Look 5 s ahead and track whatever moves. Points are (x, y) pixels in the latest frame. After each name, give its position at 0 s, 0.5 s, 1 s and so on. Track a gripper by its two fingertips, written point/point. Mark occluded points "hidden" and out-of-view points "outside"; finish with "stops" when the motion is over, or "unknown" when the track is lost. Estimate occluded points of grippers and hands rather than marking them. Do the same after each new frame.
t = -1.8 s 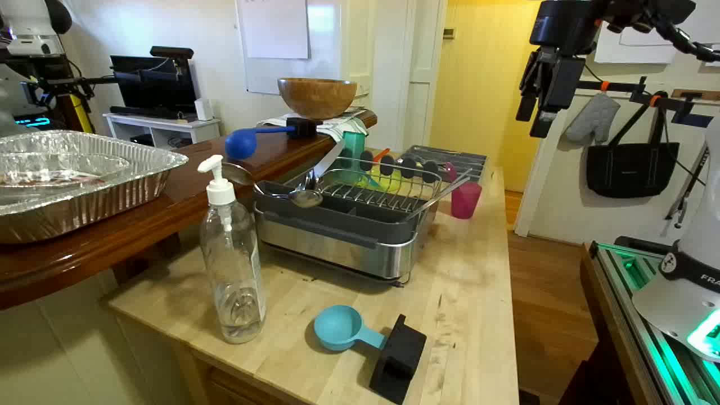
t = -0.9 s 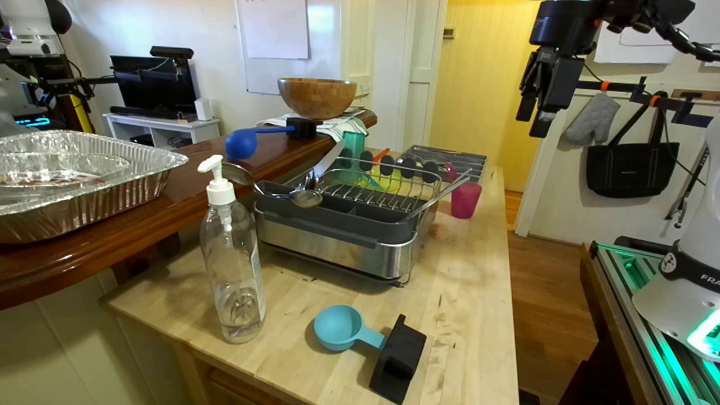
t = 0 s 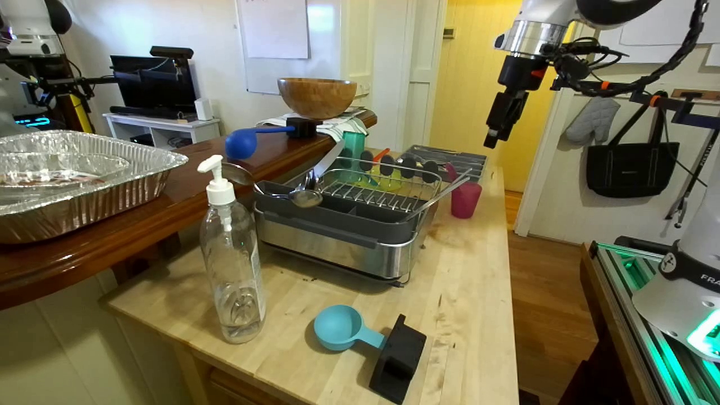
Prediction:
pink plastic cup: (465, 199) (465, 199) (465, 199) (465, 199) (465, 199) (465, 199) (465, 195) (465, 190) (461, 186) (456, 186) (455, 186)
pink plastic spoon: (457, 187) (457, 187) (457, 187) (457, 187) (457, 187) (457, 187) (457, 185) (457, 183) (454, 179) (453, 174) (455, 170)
gripper: (501, 140)/(490, 148) (493, 145)/(478, 151) (487, 145)/(470, 150) (473, 153)/(458, 160) (454, 154)/(448, 162) (447, 157)/(449, 165) (444, 168)/(449, 175) (443, 173)/(444, 175) (443, 165)/(444, 166) (444, 162)/(445, 162) (447, 157)/(448, 158)

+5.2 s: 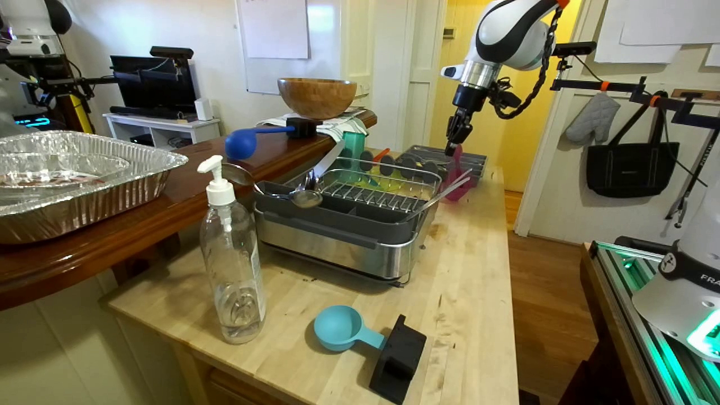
pink plastic spoon: (457, 168) (459, 164) (458, 162) (458, 159) (455, 154) (453, 152) (452, 149) (455, 160) (461, 180) (467, 196) (466, 202)
gripper: (448, 155)/(448, 156) (451, 152)/(451, 152) (451, 151)/(451, 152) (449, 147)/(449, 148) (445, 141)/(445, 142) (439, 124)/(440, 125) (443, 125)/(444, 126) (449, 147)/(451, 148) (460, 172)/(461, 174) (461, 188)/(462, 189) (458, 198)/(459, 199)

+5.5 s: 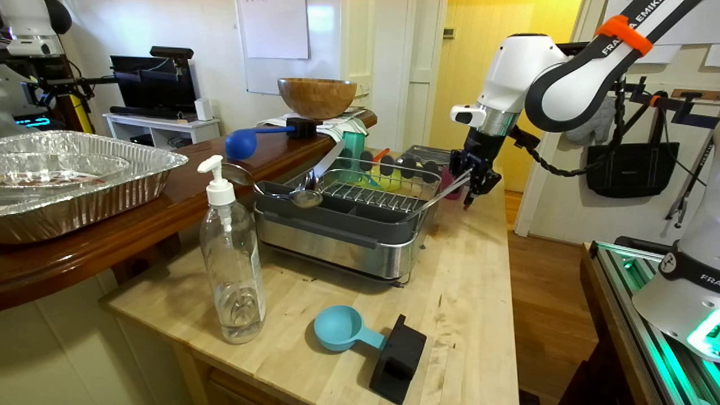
pink plastic cup: (452, 183) (452, 183) (452, 183) (452, 183) (452, 183) (452, 183) (452, 183) (452, 185) (448, 186) (443, 190) (443, 195)
gripper: (454, 193)/(466, 204) (450, 185)/(474, 204) (450, 185)/(474, 204) (458, 172)/(477, 191) (466, 154)/(470, 169) (468, 161)/(459, 173) (462, 171)/(449, 180) (453, 181)/(449, 184) (447, 180)/(446, 181) (442, 184)/(441, 184) (443, 189)/(443, 190)

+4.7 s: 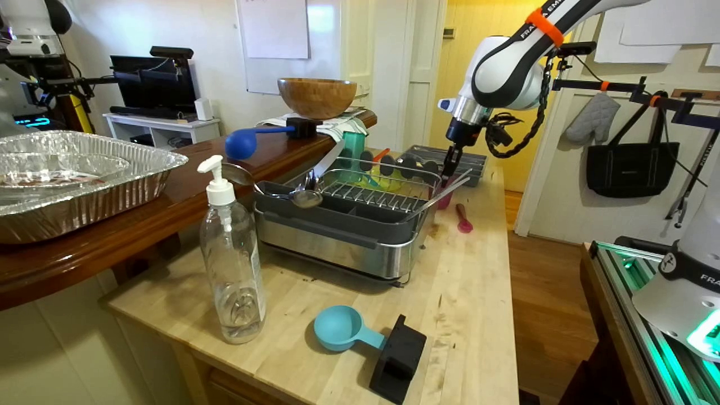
pink plastic cup: (441, 192) (445, 197) (448, 202) stops
gripper: (441, 186)/(441, 187) (447, 191)/(447, 192) (451, 197)/(452, 198) (450, 191)/(458, 202) (452, 178)/(462, 192) (458, 160)/(466, 172) (454, 139)/(450, 148) (434, 144)/(422, 151) (420, 150)/(403, 156) (417, 151)/(400, 156) (407, 158)/(390, 164)

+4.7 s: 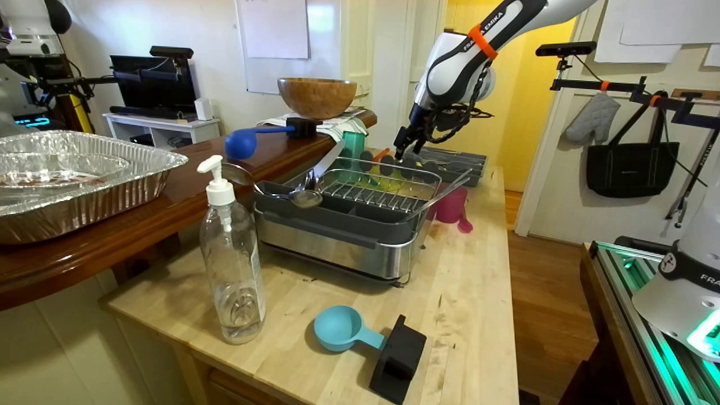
gripper: (415, 153)/(398, 159) (402, 160)/(386, 166) (393, 166)/(376, 170) (388, 166)/(371, 170) (381, 170)/(366, 174) (372, 175)/(364, 176) stops

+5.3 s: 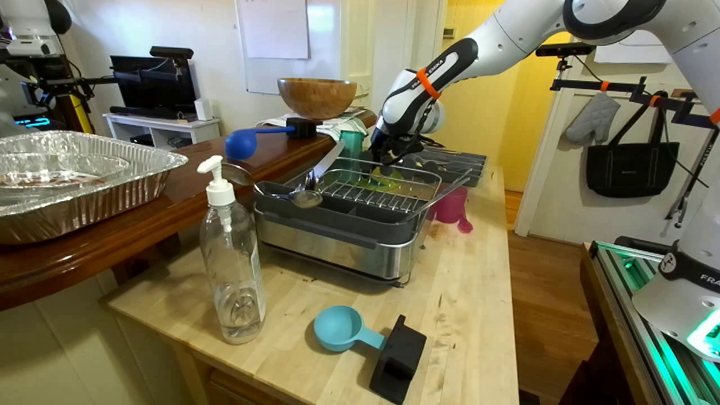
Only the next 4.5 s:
teal plastic knife: (372, 180) (375, 169) (389, 156) (410, 149) (432, 149) (443, 154) (448, 155) stops
gripper: (366, 176)/(364, 177) (367, 169)/(364, 170) (380, 152)/(377, 153) (406, 144)/(404, 145) (428, 147)/(427, 148) (439, 152)/(437, 154) (442, 152)/(440, 153) (443, 153)/(442, 155) (440, 155)/(438, 157) (440, 147)/(433, 155)

